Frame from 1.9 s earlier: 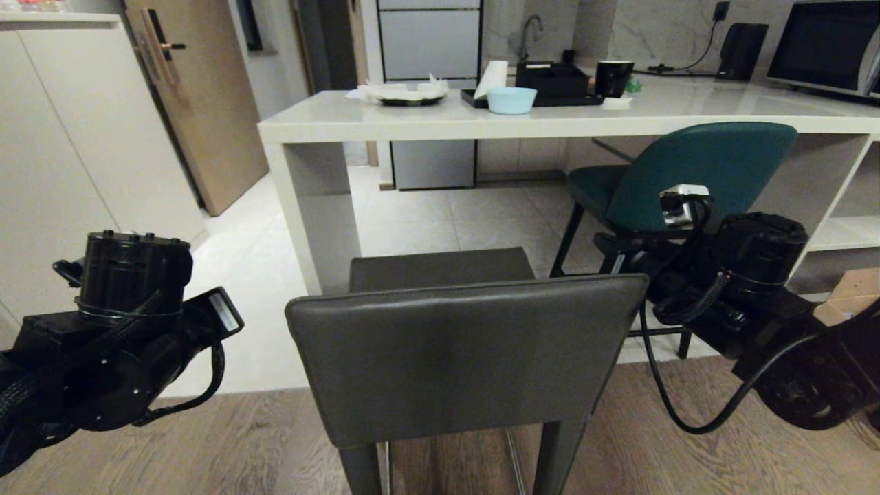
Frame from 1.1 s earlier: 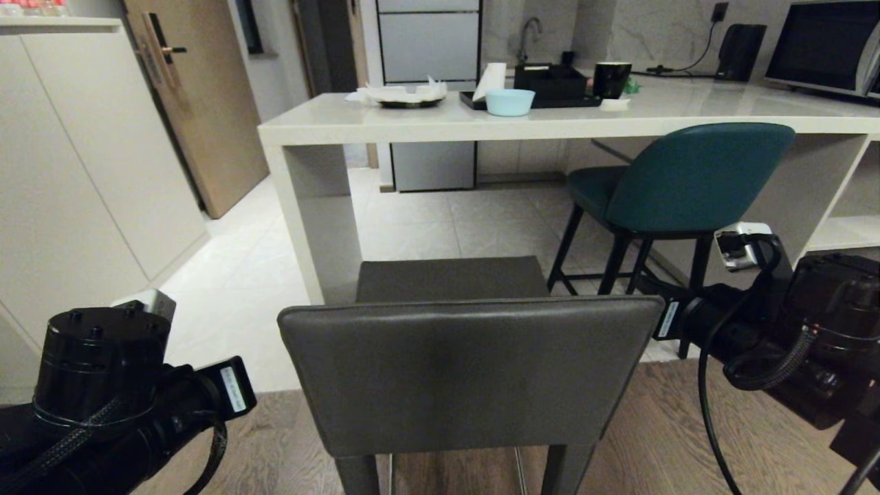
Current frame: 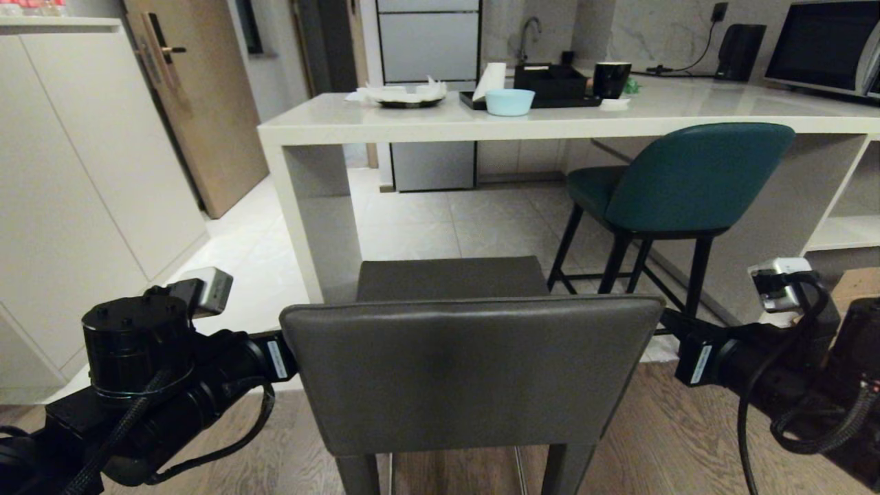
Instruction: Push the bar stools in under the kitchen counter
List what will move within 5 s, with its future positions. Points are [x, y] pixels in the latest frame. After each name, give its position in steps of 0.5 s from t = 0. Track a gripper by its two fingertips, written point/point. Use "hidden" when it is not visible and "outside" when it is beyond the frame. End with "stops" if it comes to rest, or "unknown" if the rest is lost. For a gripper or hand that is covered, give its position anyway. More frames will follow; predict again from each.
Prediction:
gray leather bar stool: [467, 378] [466, 374] [464, 369] [471, 363] [476, 359] [475, 357] [475, 355] [474, 353] [472, 352] [469, 350] [465, 347]
robot's left gripper: [296, 320]/[298, 319] [315, 321]/[317, 320] [325, 326]/[327, 326] [336, 321]/[338, 321] [336, 311]/[338, 311] [332, 309]/[334, 309] [348, 305]/[350, 305] [361, 291]/[363, 291] [343, 286]/[345, 287] [324, 286]/[326, 286] [329, 290]/[331, 290]
robot's right gripper: [658, 303]/[659, 303] [603, 298]/[604, 298] [580, 292]/[582, 292] [598, 301]/[599, 301] [591, 308]/[592, 307] [586, 305]/[587, 304] [586, 305]/[587, 305] [590, 307]/[591, 307] [589, 310]/[591, 310] [585, 311]/[586, 311] [580, 288]/[581, 288]

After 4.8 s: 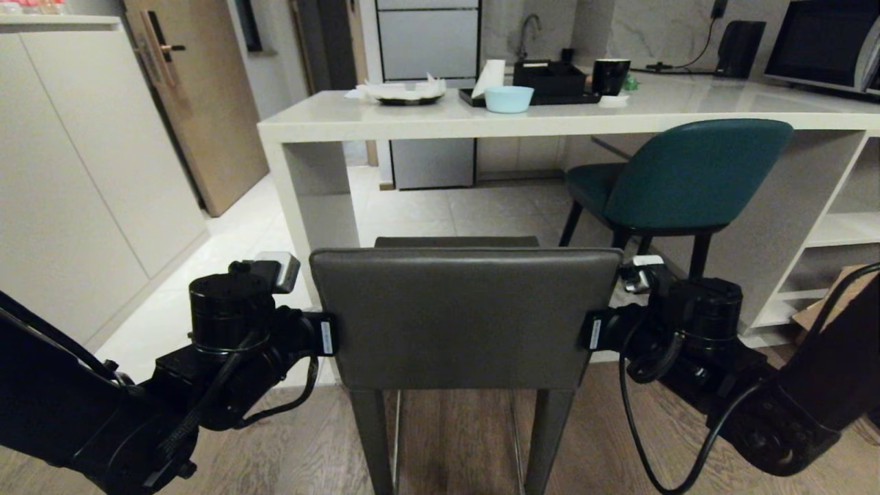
robot's right gripper: [579, 296]/[580, 296] [579, 282]/[581, 282] [584, 277]/[585, 277] [581, 281]/[582, 281] [585, 285]/[586, 284] [593, 277]/[594, 277] [588, 279]/[589, 279] [587, 280]/[588, 280] [586, 281]/[587, 281] [585, 282]/[586, 282] [594, 280]/[595, 280]

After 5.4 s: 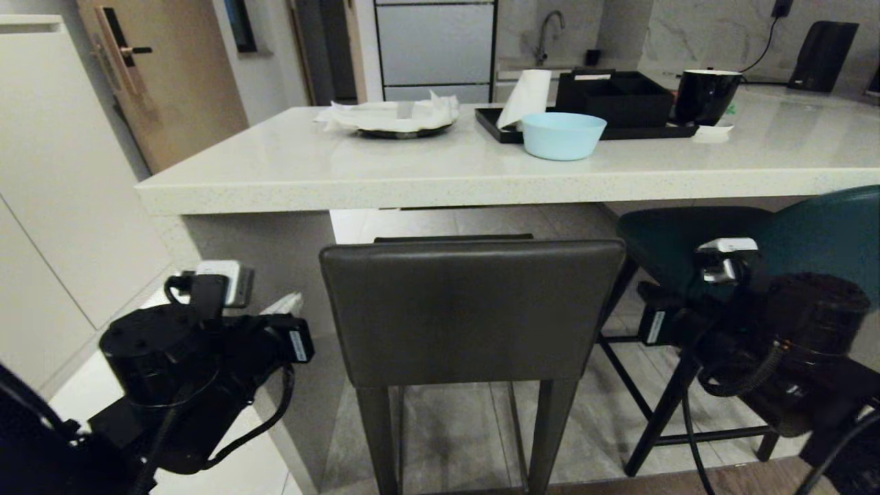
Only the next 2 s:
robot's left gripper: [299, 290]/[302, 290] [185, 294]/[188, 294] outside outside outside
robot's right gripper: [637, 278]/[639, 278] [780, 296]/[782, 296] outside outside outside

